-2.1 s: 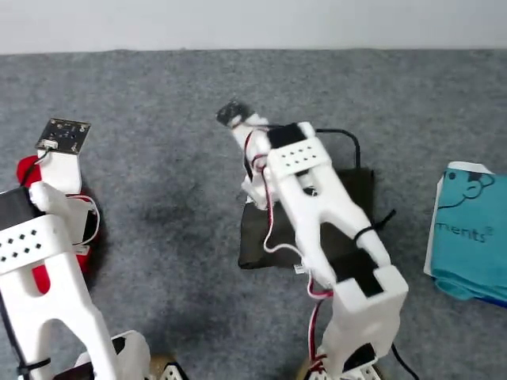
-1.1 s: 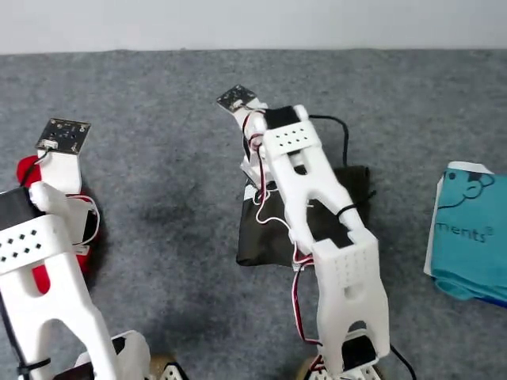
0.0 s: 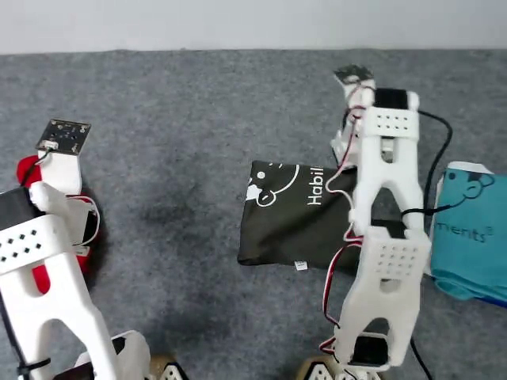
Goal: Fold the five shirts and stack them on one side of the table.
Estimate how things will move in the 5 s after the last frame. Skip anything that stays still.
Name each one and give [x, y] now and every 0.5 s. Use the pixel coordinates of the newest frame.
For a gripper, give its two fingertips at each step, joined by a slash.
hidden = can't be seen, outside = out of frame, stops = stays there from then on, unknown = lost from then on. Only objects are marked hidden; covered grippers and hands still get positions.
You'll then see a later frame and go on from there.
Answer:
dark green printed shirt: [306, 216] [306, 216] [307, 217] [307, 218] [307, 219] [307, 220] [332, 207] [341, 197] [337, 196] stops
right gripper: [349, 176]/[358, 173] [335, 215]/[346, 213] [354, 260]/[365, 260] [354, 237]/[365, 237] [344, 224]/[359, 224] [332, 224]/[349, 223] [362, 198]/[370, 192] [366, 177]/[373, 165] [350, 171]/[366, 163] [336, 170]/[369, 174] [324, 180]/[366, 196]

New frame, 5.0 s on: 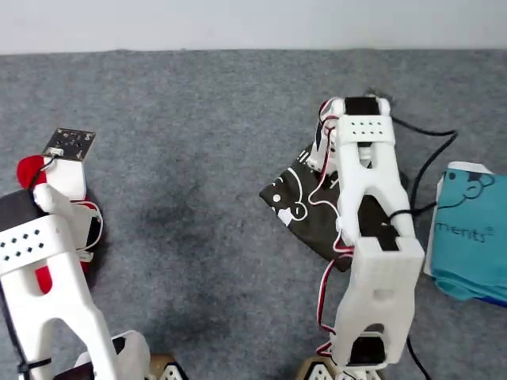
dark green printed shirt: [337, 196] [337, 196] [343, 194] [349, 191] [399, 175] [459, 183] [486, 211] [488, 218] [488, 218] [485, 220] [476, 224]
right gripper: [324, 180]/[366, 196] [325, 199]/[364, 215] [337, 201]/[361, 210] [348, 198]/[359, 202] [392, 184]/[403, 185] [456, 196]/[466, 198] [493, 226]/[502, 229] [499, 228]/[505, 234] [476, 240]/[493, 245] [465, 246]/[478, 250] [447, 252]/[458, 258]

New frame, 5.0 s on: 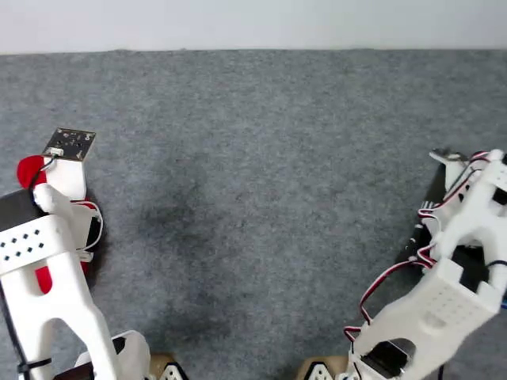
dark green printed shirt: [475, 225] [475, 225] [482, 223] stops
red shirt: [54, 228] [54, 228] [54, 228] [54, 228] [54, 228] [54, 228] [54, 228] [54, 228] [54, 228] [54, 222] [105, 212]
left gripper: [71, 245]/[82, 246] [71, 245]/[82, 246] [71, 245]/[82, 246] [71, 245]/[82, 246] [71, 245]/[82, 246] [71, 245]/[82, 246] [67, 242]/[84, 245] [53, 237]/[86, 243] [43, 246]/[72, 254] [50, 238]/[65, 243] [112, 209]/[120, 212]
right gripper: [445, 253]/[456, 258] [468, 219]/[485, 222] [493, 218]/[501, 222] [505, 229]/[505, 233] [505, 230]/[505, 235] outside outside [478, 223]/[494, 224] [453, 243]/[464, 243] [444, 250]/[454, 249] [444, 250]/[454, 249]

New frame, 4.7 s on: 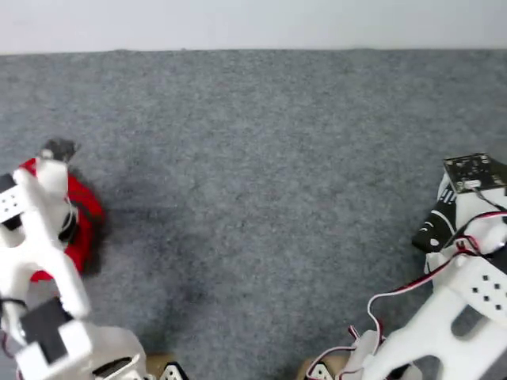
red shirt: [55, 219] [131, 208] [212, 222] [216, 223] [216, 223] [215, 222] [214, 220] [208, 220] [202, 222] stops
left gripper: [55, 233]/[63, 236] [141, 196]/[149, 200] [206, 196]/[220, 207] [150, 203]/[180, 227] [124, 239]/[149, 262] [123, 250]/[140, 267] [118, 239]/[129, 248] [110, 239]/[116, 244] [105, 253]/[111, 259] [107, 262]/[113, 268] [108, 265]/[115, 271]
right gripper: [444, 250]/[454, 249] [444, 250]/[454, 249] [444, 250]/[454, 249] [444, 250]/[454, 249] [444, 250]/[454, 249] [438, 247]/[448, 245] [428, 241]/[437, 239] [377, 225]/[387, 222] [279, 192]/[292, 187] [215, 191]/[231, 181] [197, 208]/[213, 195]

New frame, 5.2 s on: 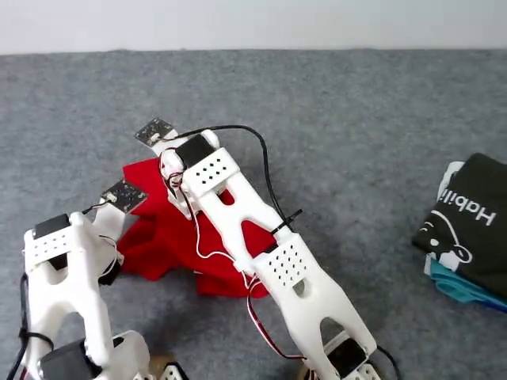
red shirt: [203, 223] [208, 223] [214, 222] [216, 222] [216, 222] [216, 222] [219, 219] [230, 196] [238, 175] [241, 177] [216, 182]
left gripper: [109, 265]/[115, 271] [115, 259]/[122, 265] [122, 252]/[130, 259] [127, 250]/[134, 257] [130, 252]/[137, 258] [133, 253]/[139, 259] [134, 242]/[140, 247] [121, 199]/[129, 204] [104, 170]/[112, 175] [98, 208]/[107, 214] [81, 236]/[90, 241]
right gripper: [198, 214]/[212, 201] [234, 203]/[246, 194] [271, 193]/[280, 187] [280, 191]/[288, 187] [272, 195]/[280, 191] [264, 199]/[272, 195] [270, 183]/[277, 179] [303, 130]/[310, 126] [337, 92]/[344, 87] [345, 85]/[353, 80] [295, 66]/[303, 60]

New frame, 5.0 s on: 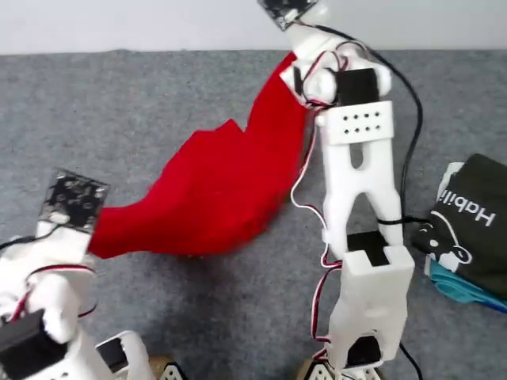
red shirt: [216, 182] [203, 200] [193, 214] [193, 216] [182, 209] [173, 202] [173, 202] [170, 196] [170, 184] [191, 165] [211, 132]
left gripper: [81, 236]/[90, 241] [78, 253]/[87, 257] [76, 267]/[85, 270] [77, 269]/[86, 272] [77, 269]/[86, 272] [77, 269]/[86, 272] [76, 269]/[85, 272] [71, 250]/[80, 253] [70, 179]/[82, 184] [111, 72]/[126, 81] [167, 2]/[182, 11]
right gripper: [295, 66]/[303, 60] [287, 110]/[304, 101] [276, 156]/[298, 143] [250, 208]/[265, 189] [215, 203]/[223, 189] [193, 182]/[199, 173] [195, 195]/[205, 183] [208, 190]/[225, 178] [278, 166]/[296, 161] [351, 191]/[369, 190] [367, 223]/[384, 223]

